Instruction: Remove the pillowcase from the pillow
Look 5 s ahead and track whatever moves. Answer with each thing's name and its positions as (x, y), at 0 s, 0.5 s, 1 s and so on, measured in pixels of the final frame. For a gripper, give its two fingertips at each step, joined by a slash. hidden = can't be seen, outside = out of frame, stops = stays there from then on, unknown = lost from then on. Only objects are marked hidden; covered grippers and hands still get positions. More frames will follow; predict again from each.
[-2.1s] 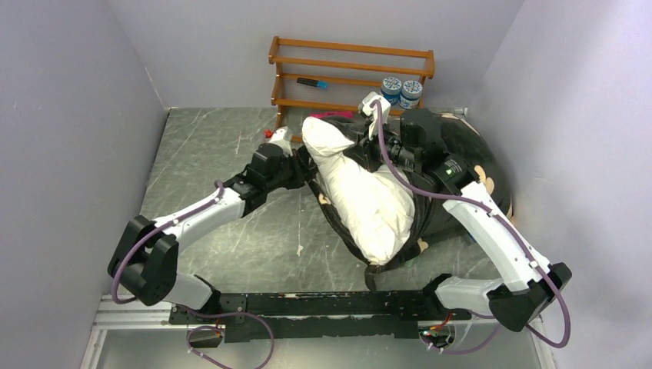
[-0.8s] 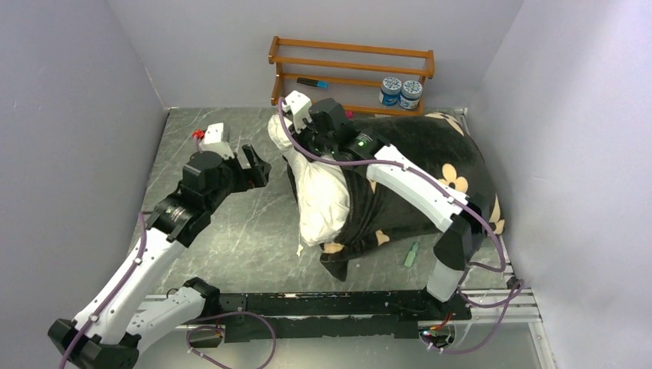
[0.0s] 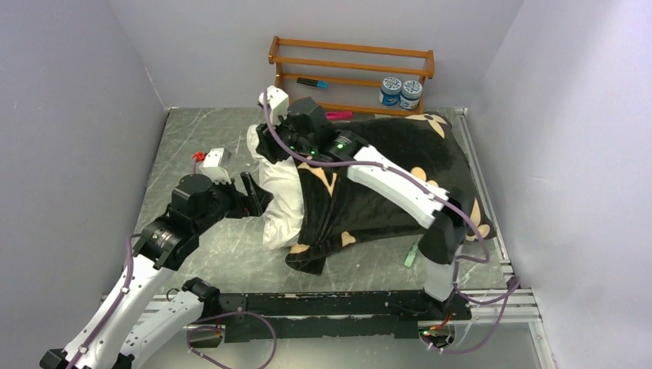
robot's left gripper: (246, 194)/(272, 195) (255, 209)/(279, 207) (264, 219)/(287, 213) (255, 237)/(272, 230) (261, 216)/(282, 209) (275, 215)/(294, 209) (279, 217)/(280, 217) (276, 214)/(276, 214) (261, 212)/(283, 211) (263, 233)/(284, 234) (277, 245)/(287, 246)
robot's right gripper: (257, 150)/(267, 141) (293, 173)/(314, 158) (301, 202)/(325, 188) (332, 204)/(358, 195) (311, 206)/(338, 193) (305, 209)/(331, 196) (327, 207)/(340, 202) (359, 196)/(359, 196) (349, 198)/(350, 198) (343, 197)/(343, 197) (343, 197)/(343, 197)

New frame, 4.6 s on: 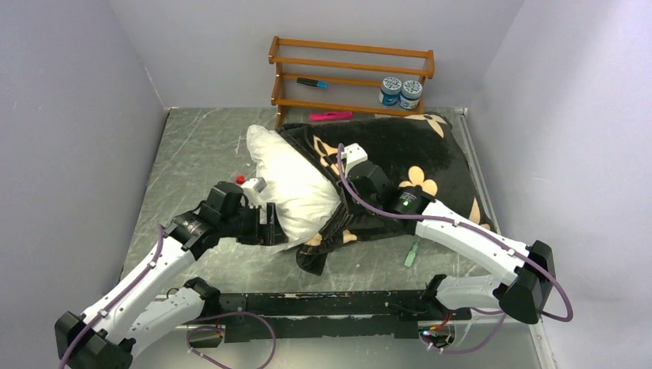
white pillow: (360, 183) (360, 183) (360, 182) (360, 180) (359, 179) (356, 176) (353, 172) (347, 173) (350, 184) (350, 192) (348, 194)
black floral pillowcase: (390, 181) (389, 181) (388, 181) (389, 179) (389, 179) (391, 177) (400, 174) (405, 172) (400, 182) (393, 188) (388, 189)
robot's left gripper: (266, 237)/(287, 239) (279, 244)/(280, 244) (279, 236)/(279, 236) (278, 230)/(278, 230) (275, 229)/(275, 229) (266, 223)/(266, 223) (256, 200)/(256, 200) (244, 197)/(244, 197) (245, 231)/(252, 230) (257, 210)/(283, 213) (257, 168)/(283, 164)
robot's right gripper: (342, 197)/(343, 197) (343, 197)/(344, 197) (324, 228)/(338, 221) (306, 257)/(331, 245) (302, 249)/(327, 241) (326, 233)/(327, 233) (362, 209)/(363, 209) (380, 204)/(381, 204) (371, 226)/(380, 224) (347, 206)/(372, 194) (316, 164)/(341, 152)

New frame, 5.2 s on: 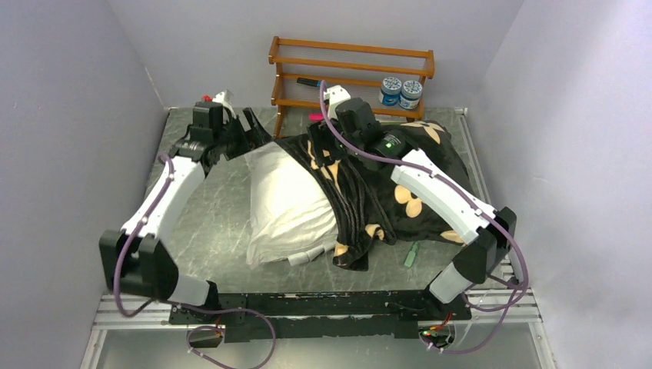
white pillow: (348, 194) (348, 196) (352, 203) (353, 206) (350, 207) (346, 207) (344, 207) (343, 203) (344, 202) (345, 202) (344, 195)
black floral pillowcase: (388, 189) (388, 189) (391, 191) (392, 192) (397, 194) (406, 197) (405, 197) (403, 194) stops
robot's left gripper: (250, 149)/(273, 139) (264, 167)/(280, 158) (275, 171)/(277, 170) (276, 172)/(276, 172) (272, 178)/(272, 178) (270, 183)/(270, 183) (265, 174)/(265, 174) (249, 153)/(271, 150) (254, 192)/(277, 188) (274, 205)/(292, 200) (292, 185)/(292, 185)
robot's right gripper: (311, 152)/(337, 141) (300, 137)/(327, 126) (284, 151)/(308, 139) (278, 159)/(296, 148) (309, 152)/(309, 152) (359, 139)/(359, 138) (358, 140)/(358, 139) (345, 130)/(358, 126) (346, 134)/(375, 124) (349, 158)/(376, 147) (346, 168)/(373, 156)

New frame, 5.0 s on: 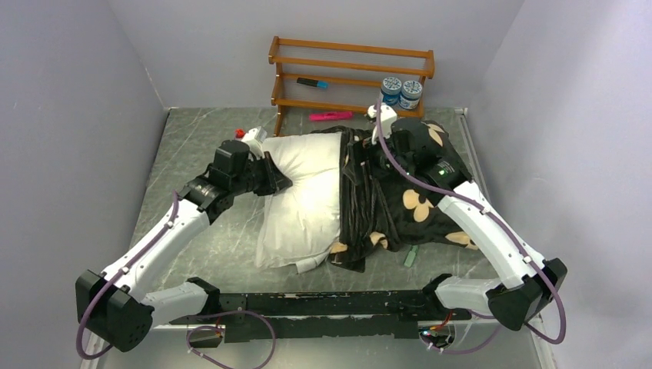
white pillow: (343, 195) (322, 190) (317, 189) (312, 188) (307, 185) (305, 183) (306, 182) (308, 183) (310, 182) (316, 177) (335, 191)
black floral pillowcase: (401, 192) (377, 190) (369, 188) (363, 185) (364, 181) (370, 175) (373, 175) (374, 177) (375, 176) (382, 166) (401, 149)
robot's left gripper: (290, 182)/(290, 182) (253, 171)/(254, 171) (246, 175)/(247, 174) (237, 172)/(238, 172) (231, 162)/(231, 162) (228, 155)/(228, 155) (230, 160)/(230, 160) (231, 160)/(231, 160) (231, 160)/(231, 160) (224, 141)/(224, 141) (208, 117)/(208, 117)
robot's right gripper: (344, 170)/(370, 157) (310, 192)/(335, 175) (302, 228)/(325, 213) (317, 222)/(319, 221) (342, 200)/(342, 200) (360, 187)/(361, 187) (325, 225)/(335, 219) (307, 247)/(334, 234) (312, 235)/(328, 228) (353, 208)/(354, 207) (397, 200)/(398, 200)

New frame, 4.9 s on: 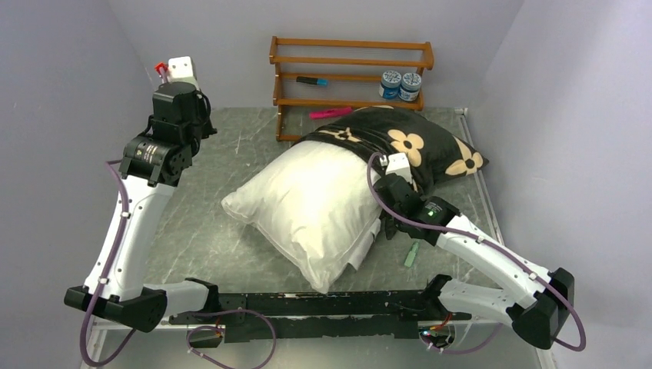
white pillow: (335, 192) (332, 187) (329, 177) (321, 167) (319, 165) (312, 163) (299, 161) (287, 162) (297, 176) (295, 168) (294, 168)
black floral pillowcase: (401, 149) (398, 149) (392, 145) (381, 144) (379, 144) (376, 146) (370, 148) (365, 152) (368, 170) (360, 161) (358, 161)
robot's left gripper: (202, 117)/(202, 117) (274, 149)/(297, 157) (296, 158)/(323, 182) (288, 161)/(310, 190) (297, 167)/(315, 196) (289, 169)/(291, 171) (269, 161)/(270, 162) (252, 144)/(252, 145) (257, 157)/(258, 157) (253, 140)/(260, 143) (240, 135)/(260, 144)
robot's right gripper: (398, 200)/(399, 200) (381, 198)/(382, 198) (346, 177)/(347, 176) (328, 167)/(329, 166) (328, 167)/(329, 167) (333, 164)/(334, 163) (347, 157)/(348, 156) (363, 144)/(364, 144) (364, 148)/(366, 148) (338, 134)/(349, 128) (336, 146)/(363, 132)

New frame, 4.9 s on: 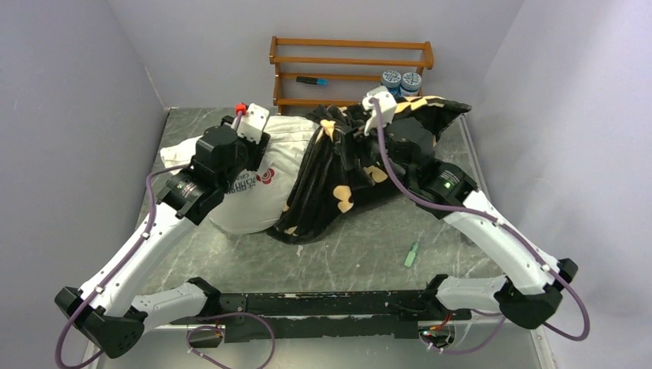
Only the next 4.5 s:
white pillow: (293, 168) (298, 164) (301, 161) (301, 162) (299, 161) (297, 158) (294, 154) (292, 149) (290, 144) (291, 152)
black floral pillowcase: (359, 161) (358, 155) (358, 149) (358, 151) (358, 151) (357, 149) (354, 146) (351, 142) (350, 136) (351, 136)
robot's left gripper: (240, 135)/(259, 143) (247, 129)/(267, 137) (252, 126)/(270, 133) (250, 129)/(270, 136) (230, 136)/(261, 145) (219, 184)/(249, 186) (237, 202)/(264, 200) (252, 190)/(254, 189) (244, 172)/(244, 172) (228, 173)/(254, 171)
robot's right gripper: (337, 143)/(362, 130) (342, 190)/(365, 175) (316, 219)/(338, 206) (302, 211)/(316, 205) (310, 208)/(310, 208) (309, 208)/(310, 207) (307, 205)/(308, 205) (307, 201)/(308, 201) (314, 191)/(314, 191) (316, 169)/(317, 168)

